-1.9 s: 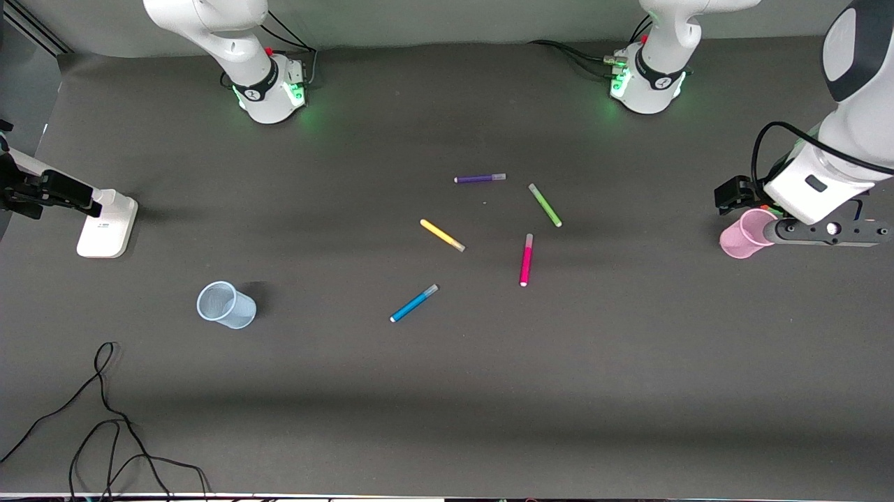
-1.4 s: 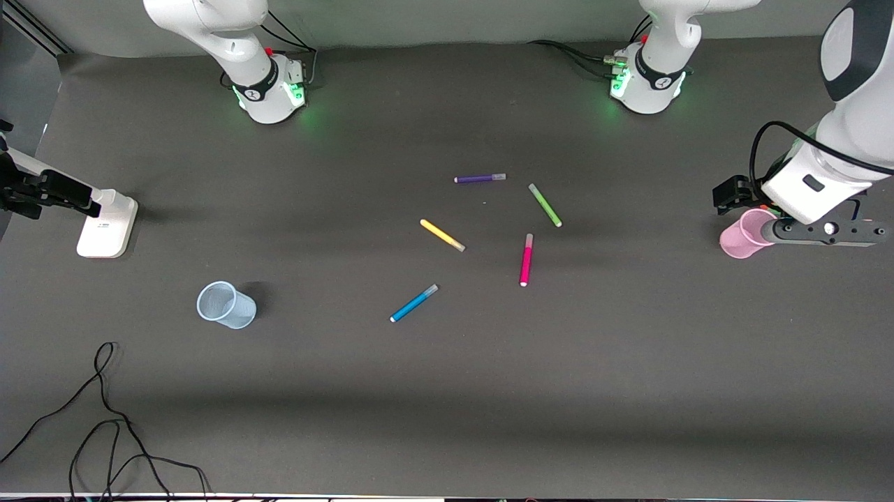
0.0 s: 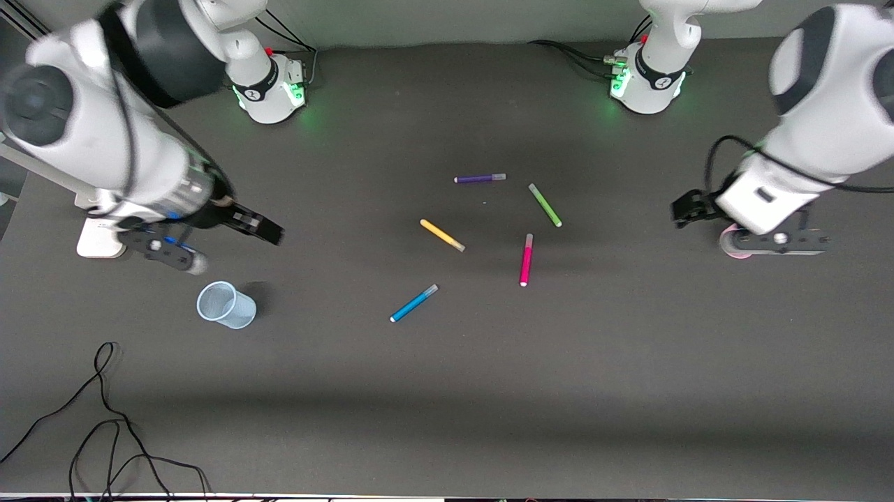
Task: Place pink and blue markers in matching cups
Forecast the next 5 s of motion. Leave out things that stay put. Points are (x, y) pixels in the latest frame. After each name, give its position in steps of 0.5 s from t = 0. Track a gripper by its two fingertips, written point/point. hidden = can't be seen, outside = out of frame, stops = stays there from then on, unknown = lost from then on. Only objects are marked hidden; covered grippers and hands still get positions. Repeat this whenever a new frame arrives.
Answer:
blue marker: (413, 303) (413, 303) (413, 303) (413, 303) (413, 303) (413, 303) (413, 303) (413, 302) (412, 302) (395, 298) (286, 295)
pink marker: (527, 259) (527, 259) (527, 259) (527, 260) (528, 260) (529, 261) (530, 261) (565, 261) (640, 239) (727, 216) (759, 213)
robot's left gripper: (680, 223)/(734, 223) (587, 246)/(630, 241) (534, 250)/(572, 247) (517, 262)/(549, 263) (520, 260)/(551, 266) (524, 263)/(543, 267) (529, 264)/(536, 265) (547, 267)/(555, 268) (629, 228)/(637, 231) (720, 210)/(727, 216) (746, 211)/(752, 218)
robot's right gripper: (235, 222)/(278, 240) (348, 218)/(379, 249) (396, 221)/(421, 254) (406, 248)/(429, 279) (407, 269)/(428, 298) (407, 279)/(427, 307) (410, 283)/(428, 309) (416, 292)/(423, 302) (418, 295)/(421, 300) (401, 291)/(406, 296) (289, 276)/(297, 279)

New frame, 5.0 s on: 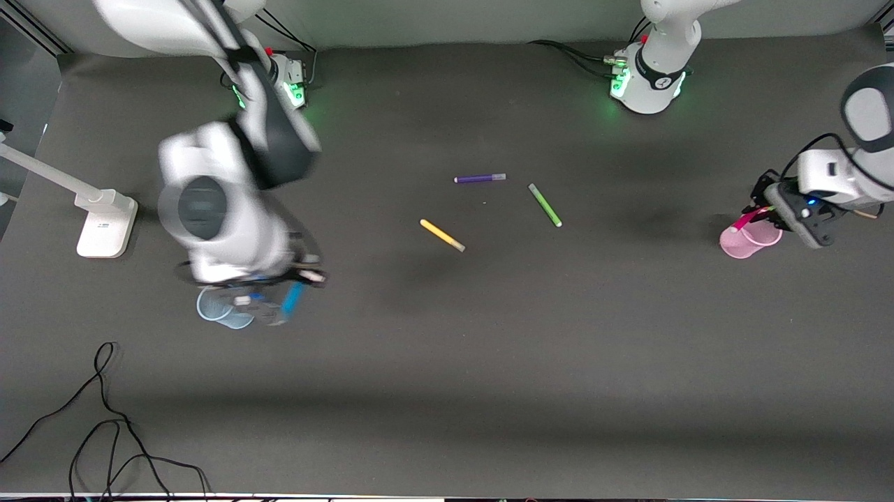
blue marker: (293, 297) (165, 270) (160, 253) (169, 246) (192, 268) (208, 275) (218, 294) (223, 303) stops
pink marker: (758, 213) (770, 208) (773, 214) (772, 223) (768, 226) (756, 230) stops
robot's left gripper: (745, 212)/(750, 218) (752, 207)/(756, 214) (752, 216)/(755, 223) (752, 225)/(755, 233) (749, 227)/(751, 235) (748, 221)/(755, 239) (769, 221)/(776, 237) (770, 203)/(784, 218) (741, 209)/(761, 220) (731, 211)/(782, 224) (713, 205)/(770, 213)
robot's right gripper: (299, 276)/(306, 280) (164, 257)/(174, 258) (144, 239)/(153, 238) (166, 234)/(173, 233) (187, 255)/(194, 255) (203, 264)/(209, 264) (197, 267)/(216, 267) (160, 276)/(197, 277) (112, 256)/(156, 260) (90, 238)/(136, 243) (71, 228)/(120, 231)

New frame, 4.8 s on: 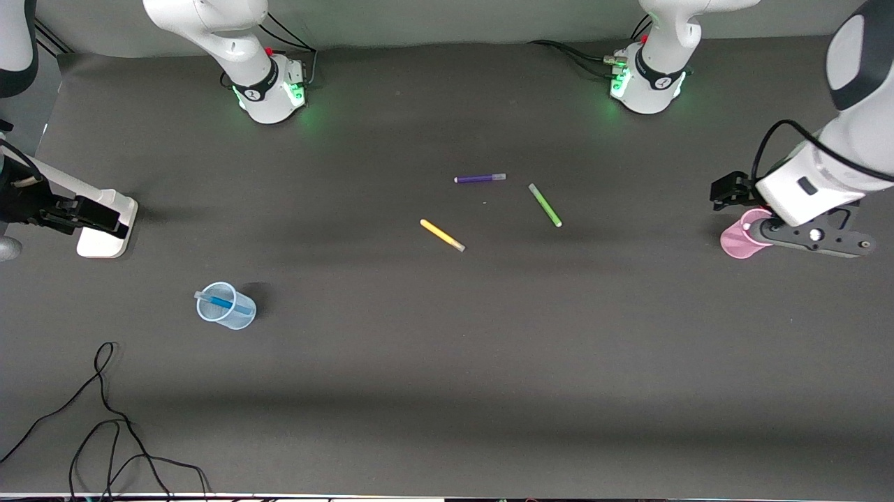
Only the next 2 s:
robot's right gripper: (76, 230)/(124, 234) (63, 220)/(113, 223) (54, 216)/(106, 218) stops

